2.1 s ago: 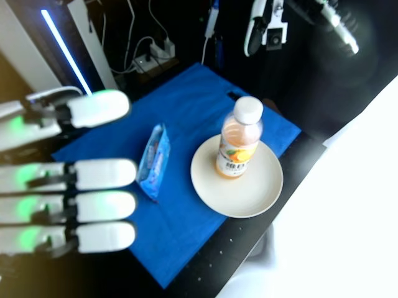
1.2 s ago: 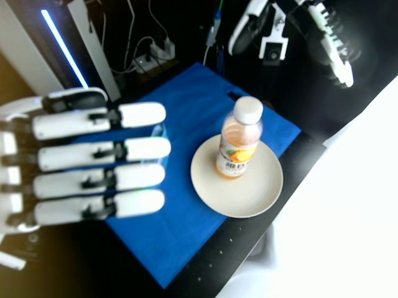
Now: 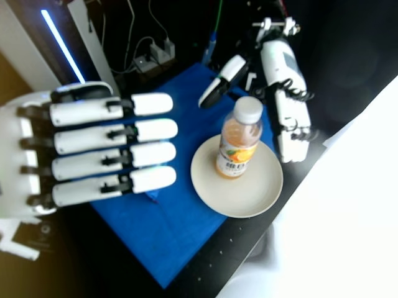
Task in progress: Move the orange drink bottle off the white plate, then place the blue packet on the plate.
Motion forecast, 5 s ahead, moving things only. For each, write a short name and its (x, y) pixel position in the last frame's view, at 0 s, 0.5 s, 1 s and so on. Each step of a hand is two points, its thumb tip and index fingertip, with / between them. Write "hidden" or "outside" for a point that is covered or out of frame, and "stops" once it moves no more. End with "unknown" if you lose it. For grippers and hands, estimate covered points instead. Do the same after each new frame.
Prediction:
orange drink bottle: (239, 138) (239, 138) (236, 136) (233, 133) (236, 132) (242, 120) (231, 94) (215, 70) (203, 63) (193, 61) (195, 68)
left robot hand: (112, 91)/(173, 102) (108, 80)/(173, 94) (105, 76)/(172, 93) (103, 72)/(171, 91) (102, 68)/(171, 88) (102, 66)/(170, 84) (102, 68)/(170, 85) (104, 68)/(172, 86) (104, 66)/(173, 85) (104, 65)/(173, 83) (105, 63)/(175, 81)
right robot hand: (201, 106)/(285, 161) (206, 115)/(274, 166) (208, 119)/(253, 158) (209, 122)/(236, 152) (211, 121)/(239, 150) (216, 108)/(246, 137) (207, 80)/(233, 106) (193, 53)/(211, 79) (185, 44)/(196, 72) (178, 41)/(185, 70) (180, 48)/(187, 81)

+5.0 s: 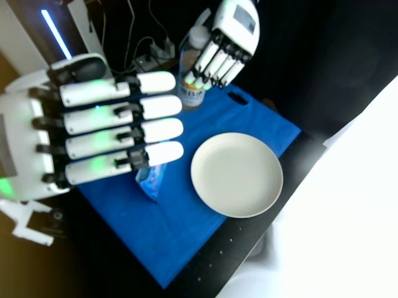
orange drink bottle: (195, 68) (195, 73) (188, 73) stops
left robot hand: (105, 63)/(175, 81) (106, 63)/(176, 81) (106, 63)/(176, 81) (106, 63)/(176, 81) (108, 69)/(175, 77) (110, 74)/(174, 72) (110, 84)/(179, 87) (118, 112)/(189, 129) (125, 139)/(184, 156) (131, 153)/(177, 162) (138, 162)/(170, 170)
right robot hand: (180, 48)/(187, 81) (180, 55)/(186, 87) (167, 48)/(182, 94) (158, 35)/(171, 81) (167, 28)/(189, 58) (177, 20)/(207, 34) (191, 11)/(245, 19) (208, 23)/(294, 26) (214, 36)/(301, 42) (213, 38)/(296, 47) (209, 39)/(287, 54)

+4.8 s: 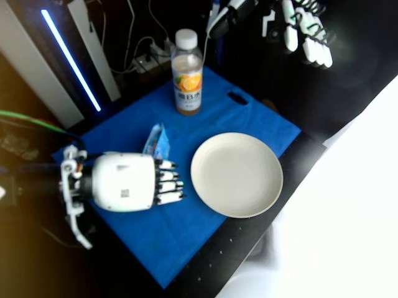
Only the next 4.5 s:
blue packet: (153, 161) (150, 168) (160, 158) (181, 143) (211, 146) (225, 156) (226, 162) (226, 167) (231, 166) (231, 166)
left robot hand: (136, 158)/(173, 166) (141, 166)/(167, 174) (149, 154)/(177, 161) (173, 137)/(201, 143) (203, 137)/(229, 142) (216, 146)/(243, 150) (216, 147)/(247, 152) (214, 145)/(251, 151) (204, 138)/(269, 150) (196, 130)/(279, 135)
right robot hand: (210, 37)/(292, 50) (207, 42)/(280, 60) (207, 44)/(279, 64) (205, 48)/(275, 70) (205, 52)/(274, 75) (204, 51)/(276, 75) stops

